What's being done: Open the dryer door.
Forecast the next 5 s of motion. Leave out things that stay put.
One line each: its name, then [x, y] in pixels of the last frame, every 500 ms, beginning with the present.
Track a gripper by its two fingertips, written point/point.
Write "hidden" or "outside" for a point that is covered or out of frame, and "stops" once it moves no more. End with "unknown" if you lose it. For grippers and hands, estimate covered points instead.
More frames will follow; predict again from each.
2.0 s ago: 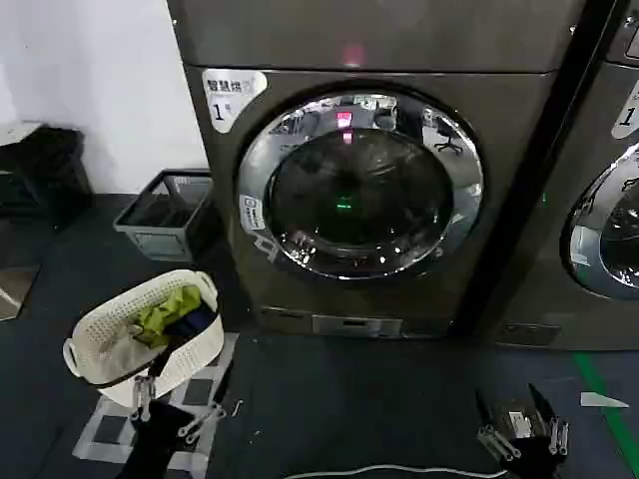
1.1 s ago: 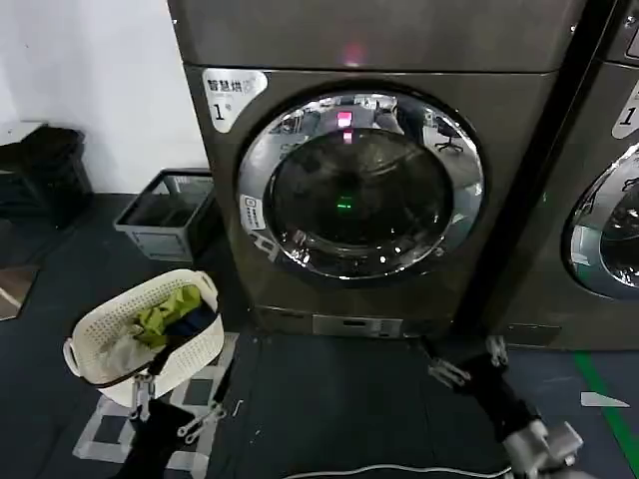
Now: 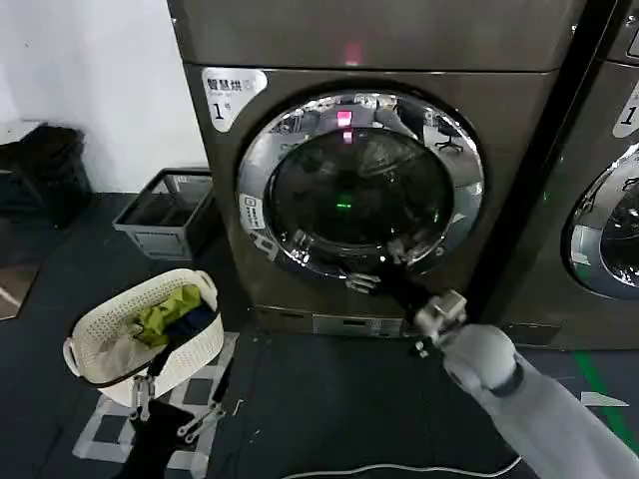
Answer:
round chrome-rimmed glass dryer door: [359, 186] [359, 186] [359, 186] [361, 185] [365, 185] [363, 186] [358, 195] [356, 209] [360, 226] [370, 244] [384, 258]
left gripper: [171, 345]/[233, 360] [170, 346]/[231, 360] [169, 347]/[231, 360] [166, 347]/[229, 359] [164, 345]/[227, 356] [164, 342]/[226, 354] [163, 337]/[225, 350] [161, 309]/[219, 331] [159, 261]/[209, 291] [167, 226]/[207, 257] [204, 216]/[243, 257]
right gripper: [334, 261]/[373, 229] [300, 244]/[342, 208] [274, 236]/[318, 200] [253, 228]/[296, 194] [244, 225]/[279, 190] [240, 234]/[271, 198] [235, 260]/[263, 219] [248, 295]/[268, 245] [275, 334]/[283, 274] [320, 365]/[315, 293] [353, 371]/[346, 296]

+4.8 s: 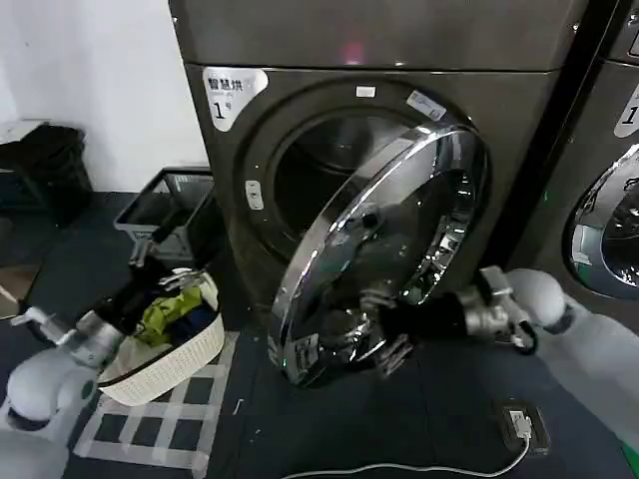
round chrome-rimmed glass dryer door: [379, 254] [392, 263] [404, 272] [431, 283] [507, 302] [559, 302] [584, 289] [598, 280] stops
left gripper: [180, 213]/[220, 249] [240, 222]/[277, 269] [299, 232]/[334, 288] [360, 242]/[391, 304] [423, 259]/[455, 311] [491, 277]/[527, 331] [520, 264]/[553, 311] [530, 273]/[564, 318] [497, 282]/[532, 331] [434, 283]/[472, 333] [293, 259]/[340, 294]

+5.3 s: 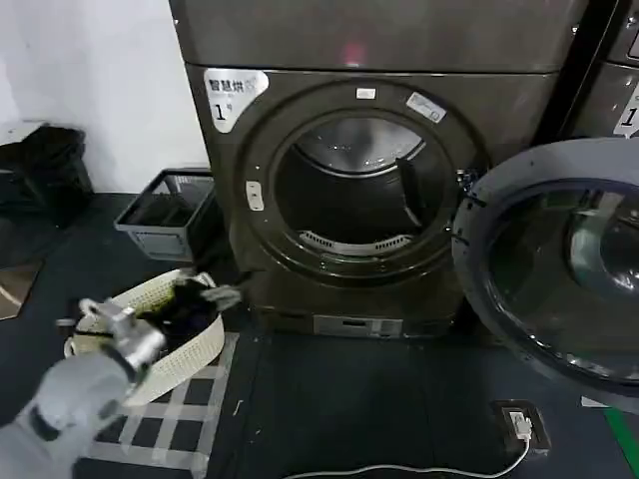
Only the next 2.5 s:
left gripper: [208, 244]/[262, 270] [158, 281]/[189, 287] [121, 302]/[139, 297] [111, 301]/[129, 299] stops

